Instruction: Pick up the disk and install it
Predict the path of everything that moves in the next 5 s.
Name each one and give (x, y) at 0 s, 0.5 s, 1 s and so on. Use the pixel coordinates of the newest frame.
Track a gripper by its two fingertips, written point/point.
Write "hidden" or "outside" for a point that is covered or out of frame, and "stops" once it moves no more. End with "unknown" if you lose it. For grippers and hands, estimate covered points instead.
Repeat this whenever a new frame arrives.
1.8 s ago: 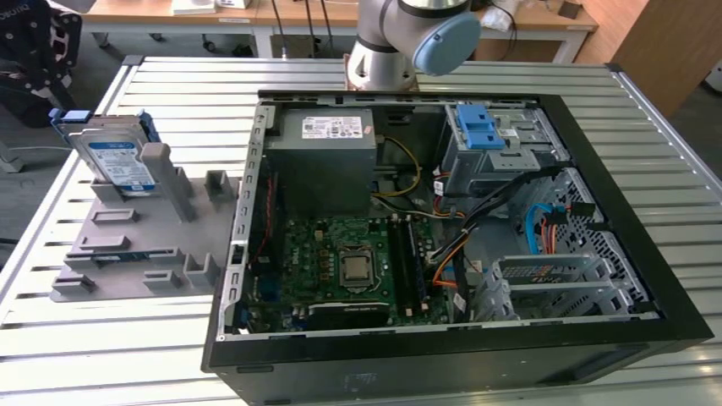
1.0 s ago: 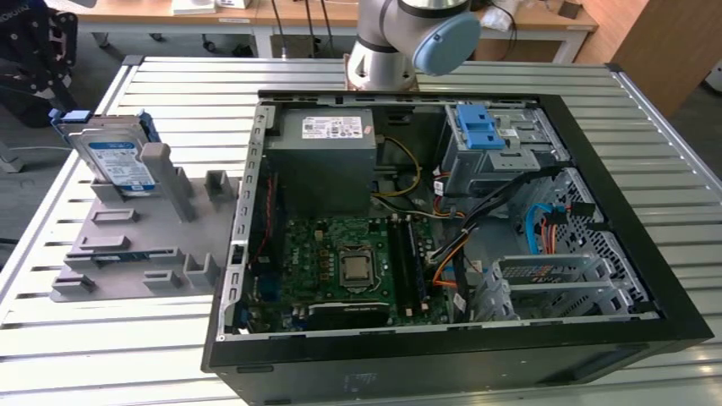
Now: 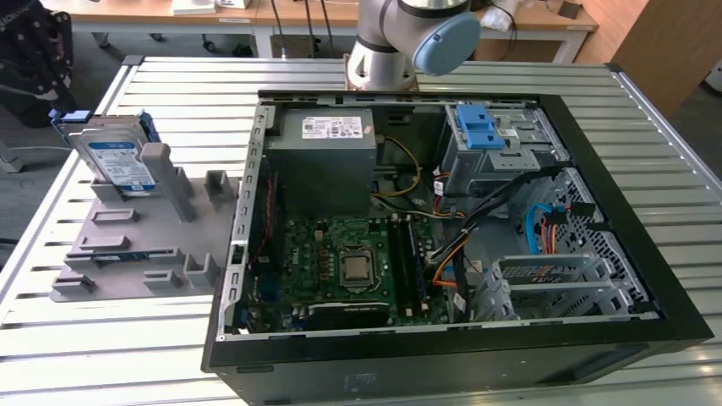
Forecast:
gripper: (71, 113)/(71, 114) (71, 114)/(70, 114) (74, 110)/(67, 119) (79, 107)/(64, 125) (84, 101)/(60, 130) (85, 101)/(61, 133) (85, 103)/(61, 135) (87, 104)/(64, 135) (89, 106)/(66, 137) (91, 110)/(69, 140) (92, 117)/(73, 142)

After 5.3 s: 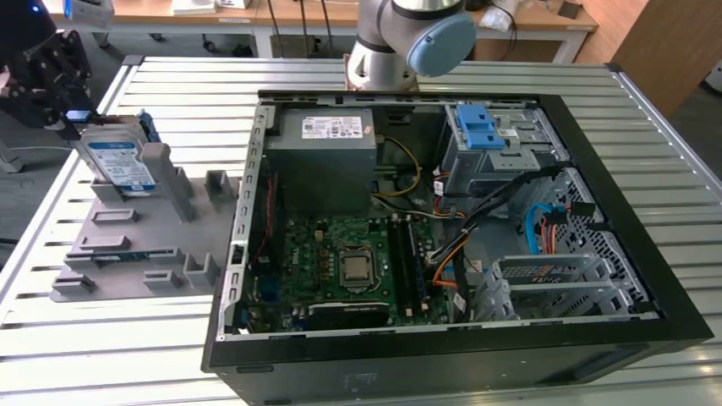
gripper: (91, 120)/(75, 142) (92, 121)/(76, 143) (94, 124)/(78, 146) (95, 126)/(80, 148) (96, 127)/(81, 149) (97, 129)/(82, 151) (97, 130)/(83, 152) (98, 131)/(84, 153) (97, 136)/(87, 151) stops

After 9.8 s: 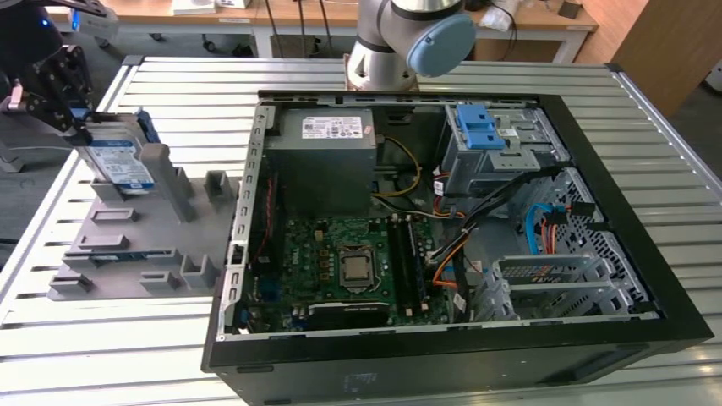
hard disk in blue caddy: (112, 150) (110, 148) (109, 146) (108, 143) (106, 141) (105, 140) stops
gripper: (93, 134)/(85, 148) (92, 131)/(83, 145) (90, 128)/(82, 142) (88, 126)/(80, 140) (87, 123)/(78, 137) (86, 122)/(77, 136) stops

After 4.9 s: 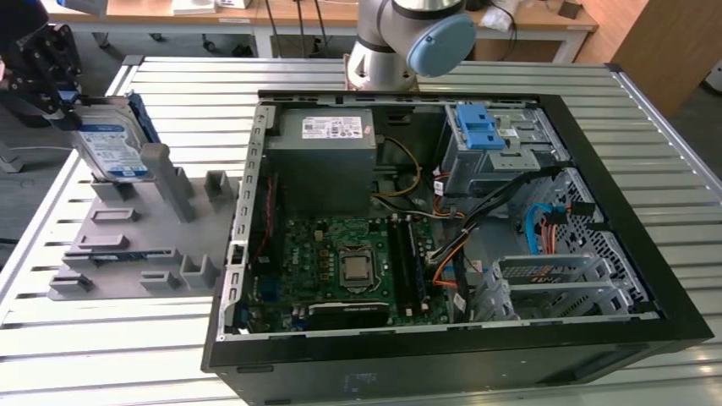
hard disk in blue caddy: (103, 135) (102, 134) (101, 133) (100, 131) (98, 129) (96, 125) (94, 123) (92, 120) (91, 118) stops
gripper: (83, 118)/(74, 132) (83, 117)/(74, 131) (82, 116)/(73, 129) (80, 113)/(71, 127) (78, 110)/(69, 124) (76, 107)/(67, 121) (74, 104)/(64, 118) (72, 102)/(62, 115) stops

